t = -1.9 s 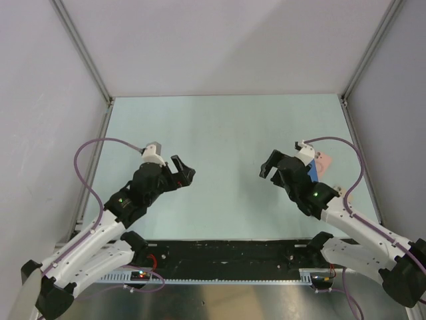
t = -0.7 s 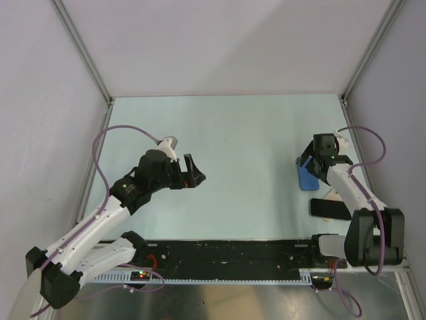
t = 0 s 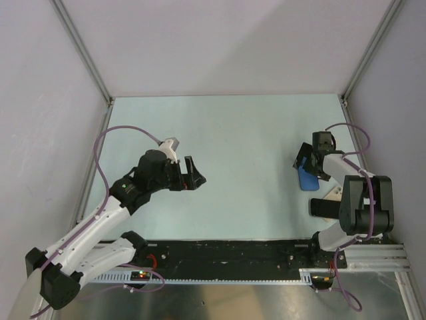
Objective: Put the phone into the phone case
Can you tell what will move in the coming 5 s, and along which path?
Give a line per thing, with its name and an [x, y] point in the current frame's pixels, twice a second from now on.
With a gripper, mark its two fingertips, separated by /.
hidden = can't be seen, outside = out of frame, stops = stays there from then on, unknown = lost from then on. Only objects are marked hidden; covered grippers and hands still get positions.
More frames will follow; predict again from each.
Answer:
blue phone: [308, 174] [308, 174] [304, 174] [284, 175] [259, 176] [249, 176] [247, 177] [239, 167] [225, 162] [217, 163] [209, 164]
pink phone case: hidden hidden [315, 168] [315, 168] [315, 168] [315, 168] [315, 168] [315, 168] [315, 168] [314, 167] [284, 165]
robot's left gripper: [185, 180]/[204, 179] [186, 180]/[205, 179] [187, 180]/[206, 179] [194, 178]/[212, 175] [221, 183]/[235, 181] [235, 180]/[247, 180] [245, 181]/[245, 181] [237, 173]/[237, 173] [221, 169]/[221, 169] [214, 169]/[215, 169] [206, 167]/[207, 167]
robot's right gripper: [298, 168]/[318, 176] [297, 169]/[318, 174] [296, 169]/[315, 173] [278, 169]/[296, 174] [250, 168]/[265, 176] [241, 168]/[254, 177] [242, 167]/[255, 176] [297, 150]/[315, 164] [309, 164]/[326, 177] [302, 165]/[320, 177] [285, 164]/[300, 172]

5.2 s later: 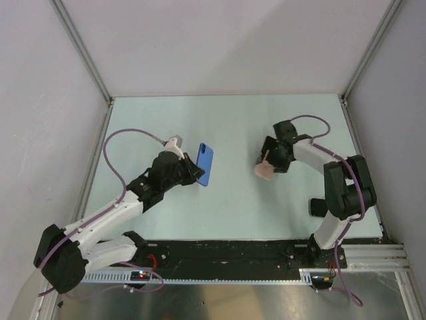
blue phone: [204, 165] [208, 176] [210, 178] [213, 178] [220, 176] [227, 178] [224, 178] [221, 172] [223, 170] [227, 166] [235, 159]
pink phone case: [268, 164] [223, 168] [218, 170] [222, 172] [229, 174] [239, 175] stops
robot's left gripper: [203, 171]/[204, 171] [207, 181]/[208, 181] [210, 184]/[210, 184] [211, 185]/[212, 185] [219, 180]/[220, 180] [225, 183]/[226, 183] [220, 184]/[221, 185] [216, 176]/[217, 176] [217, 174]/[217, 174] [214, 166]/[229, 178] [194, 160]/[211, 159]
robot's right gripper: [259, 163]/[274, 170] [217, 169]/[230, 175] [210, 170]/[225, 177] [212, 171]/[230, 177] [222, 162]/[239, 169] [241, 160]/[259, 168] [230, 154]/[246, 165] [223, 156]/[236, 168] [224, 161]/[229, 167] [230, 162]/[231, 163] [240, 154]/[241, 155]

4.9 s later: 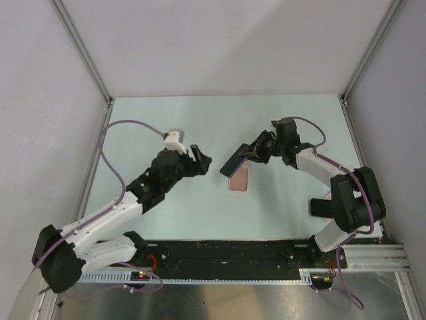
blue phone: [235, 160] [233, 152] [224, 147] [217, 154] [211, 164] [198, 173] [196, 178] [196, 178] [202, 173] [215, 172] [227, 173]
robot's left gripper: [195, 160]/[212, 159] [209, 174]/[213, 162] [214, 164]/[214, 155] [215, 156]/[215, 156] [205, 169]/[205, 169] [193, 178]/[193, 178] [191, 183]/[191, 183] [191, 185]/[191, 185] [196, 177]/[197, 176] [210, 176]/[210, 176] [223, 176]/[223, 175]
robot's right gripper: [240, 154]/[241, 155] [239, 146]/[240, 147] [228, 140]/[228, 141] [224, 144]/[224, 145] [246, 138]/[256, 147] [245, 149]/[258, 148] [239, 162]/[250, 158] [245, 162]/[247, 161] [249, 174]/[253, 174] [246, 166]/[261, 168] [249, 161]/[255, 163]

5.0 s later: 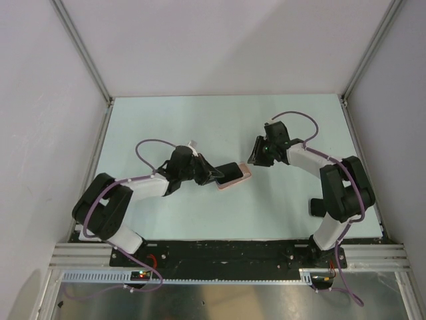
blue phone: [227, 173] [233, 174] [236, 173] [236, 175] [237, 175] [238, 175] [238, 178] stops
robot's left gripper: [223, 176]/[223, 175] [229, 177]/[229, 176] [231, 177]/[231, 176] [231, 178]/[231, 177] [231, 180]/[231, 179] [233, 179]/[234, 179] [230, 189]/[234, 182] [226, 194]/[232, 185] [221, 194]/[226, 189] [221, 187]/[225, 184] [218, 189]/[222, 187]

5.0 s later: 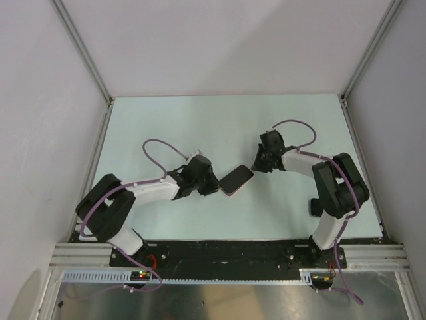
blue phone: [236, 180] [236, 183] [236, 184] [236, 184] [236, 184] [236, 185] [235, 188] [233, 190] [230, 192] stops
pink phone case: [236, 181] [236, 183] [236, 185] [236, 185] [236, 185] [236, 186] [235, 189] [233, 191] [230, 192] stops
robot's left gripper: [218, 189]/[222, 187] [218, 189]/[222, 187] [218, 190]/[220, 189] [219, 191]/[221, 190] [219, 191]/[221, 190] [219, 190]/[222, 189] [220, 199]/[225, 198] [218, 200]/[222, 199] [215, 201]/[219, 199] [209, 201]/[213, 198] [210, 204]/[214, 202]
robot's right gripper: [253, 168]/[254, 168] [254, 175]/[254, 175] [254, 177]/[255, 178] [254, 177]/[255, 178] [254, 177]/[255, 178] [255, 178]/[256, 179] [253, 180]/[255, 180] [251, 181]/[253, 182] [247, 184]/[249, 184] stops

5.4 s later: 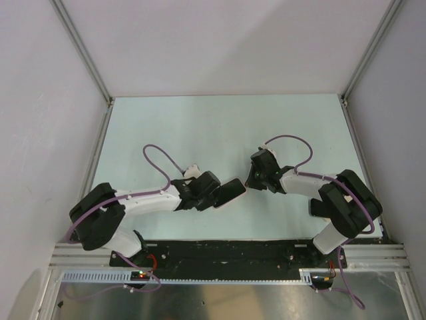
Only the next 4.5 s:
blue phone: [228, 193] [228, 193] [228, 193] [230, 191] [228, 191] [225, 189] [221, 185] [218, 182] stops
pink phone case: [228, 193] [228, 193] [228, 193] [230, 192] [228, 192] [225, 190] [221, 186] [218, 183] stops
robot's left gripper: [213, 203]/[213, 203] [213, 205]/[213, 205] [213, 205]/[213, 205] [219, 198]/[223, 197] [216, 185]/[223, 185] [214, 188]/[221, 188] [204, 186]/[213, 186] [200, 184]/[208, 184] [204, 186]/[208, 186] [206, 186]/[208, 186]
robot's right gripper: [246, 185]/[247, 185] [246, 184]/[247, 185] [245, 183]/[248, 184] [251, 178]/[258, 180] [247, 191]/[254, 193] [242, 189]/[246, 190] [237, 181]/[240, 182] [235, 177]/[239, 178] [235, 177]/[239, 178] [231, 173]/[239, 175]

